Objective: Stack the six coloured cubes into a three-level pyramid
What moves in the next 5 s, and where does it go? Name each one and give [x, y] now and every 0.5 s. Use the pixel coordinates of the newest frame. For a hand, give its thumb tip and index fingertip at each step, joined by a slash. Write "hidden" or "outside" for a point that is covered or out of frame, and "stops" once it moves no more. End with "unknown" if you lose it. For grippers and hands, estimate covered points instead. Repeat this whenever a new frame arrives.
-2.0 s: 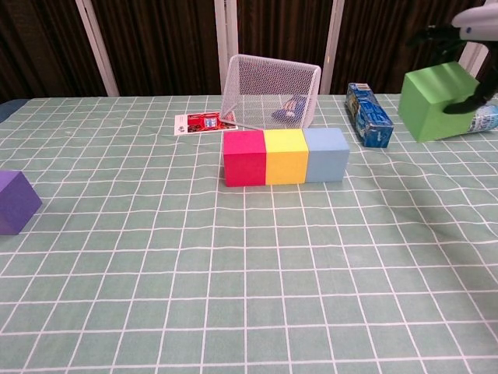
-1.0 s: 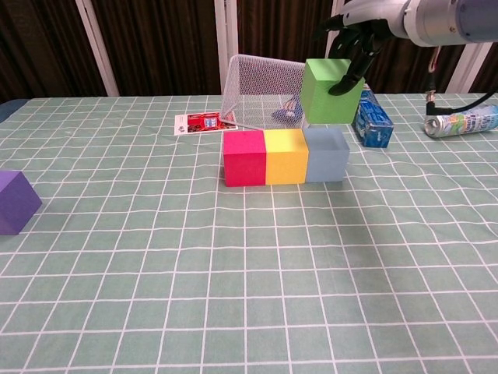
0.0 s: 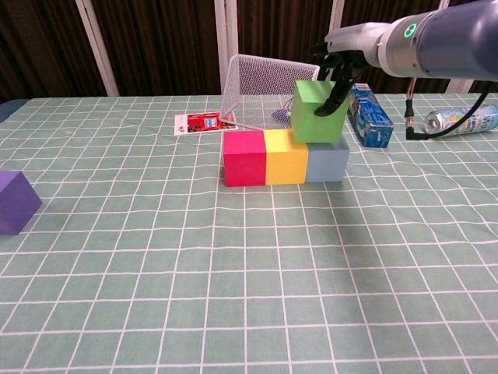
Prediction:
green cube: [320, 111] [314, 118] [313, 118] stops
right robot hand: [317, 113]/[307, 60] [311, 119]/[298, 68] [309, 120]/[296, 69] [307, 122]/[295, 71] [306, 123]/[295, 72] [306, 124]/[294, 73] [307, 123]/[294, 72] [308, 126]/[295, 75] [312, 130]/[296, 79] [349, 124]/[331, 66] [400, 114]/[383, 49]

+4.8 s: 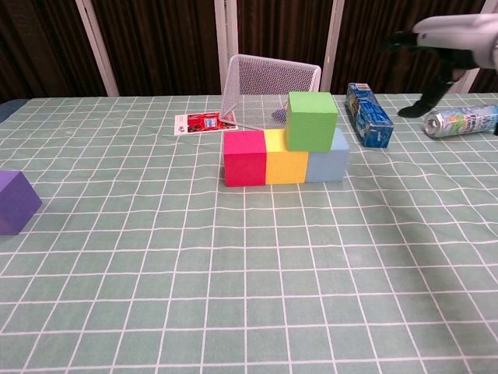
purple cube: [8, 203] [8, 203] [8, 203] [8, 203] [8, 203] [8, 203] [8, 203] [8, 203] [10, 197] [16, 183] [79, 113]
left robot hand: outside outside outside outside outside outside outside outside [0, 195]/[7, 141] [0, 185]/[20, 130] [61, 115]/[87, 60]

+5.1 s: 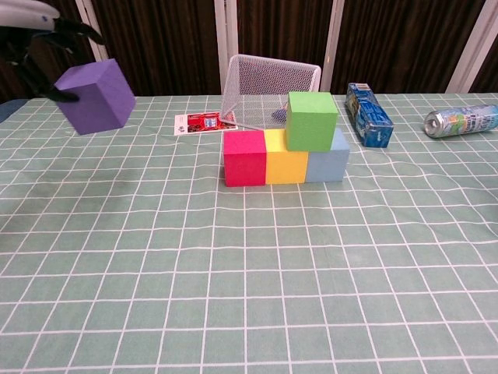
purple cube: [95, 97] [190, 93] [231, 107] [253, 110] [257, 113] [259, 118] [264, 121] [267, 121] [271, 121] stops
light blue cube: [325, 155] [325, 155] [325, 155] [325, 155] [325, 155] [325, 155] [327, 155] [330, 156] [334, 156] stops
left robot hand: [76, 98]/[103, 43] [181, 92]/[198, 42] [226, 106]/[236, 61] [248, 109]/[257, 65] [252, 112]/[261, 68] [254, 117]/[263, 73] [260, 120]/[268, 76] [263, 121]/[271, 76] [266, 120]/[276, 75] stops

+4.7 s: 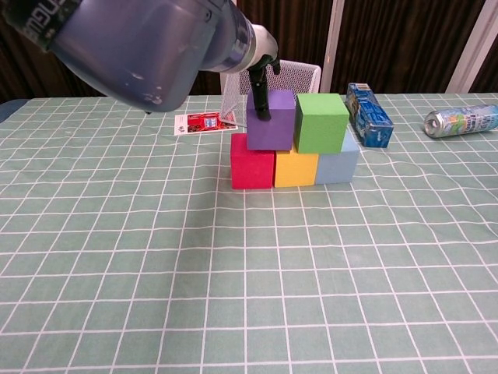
left robot hand: [265, 119]/[277, 74] [267, 122]/[279, 77] [269, 125]/[280, 78] [269, 129]/[280, 79] [265, 131]/[278, 76] [278, 127]/[290, 67] [289, 127]/[302, 70] [294, 127]/[309, 74] [295, 127]/[310, 76] stops

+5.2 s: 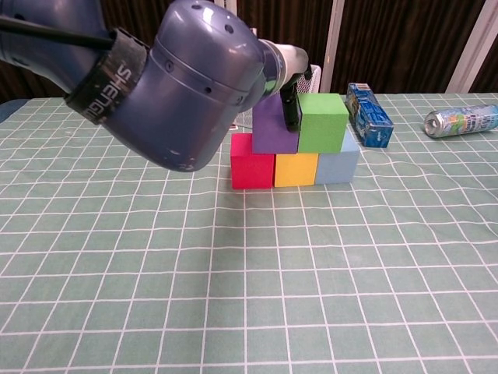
left robot hand: [293, 130]/[308, 79] [293, 138]/[307, 76] [250, 121]/[268, 55] [203, 108]/[222, 46] [197, 118]/[216, 61] [181, 141]/[199, 87] [169, 170]/[190, 120] [181, 193]/[204, 146] [199, 206]/[223, 157] [209, 210]/[232, 161] [206, 208]/[230, 159]

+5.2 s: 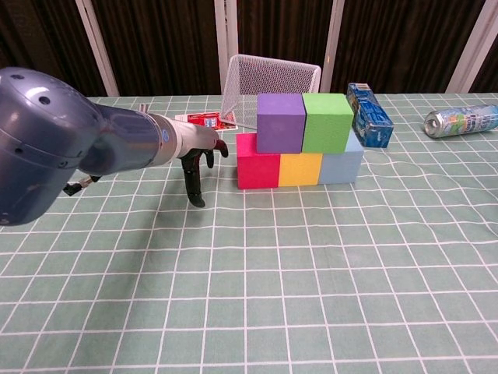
pink cube: hidden hidden hidden hidden hidden hidden hidden hidden [468, 27] [414, 29] [355, 39]
left robot hand: [202, 206]/[226, 156] [187, 178]/[212, 124] [94, 131]/[111, 46] outside outside outside outside outside outside outside outside
right robot hand: outside outside outside outside outside outside outside outside [480, 34]/[444, 0] [419, 36]/[395, 0] [353, 46]/[344, 0]

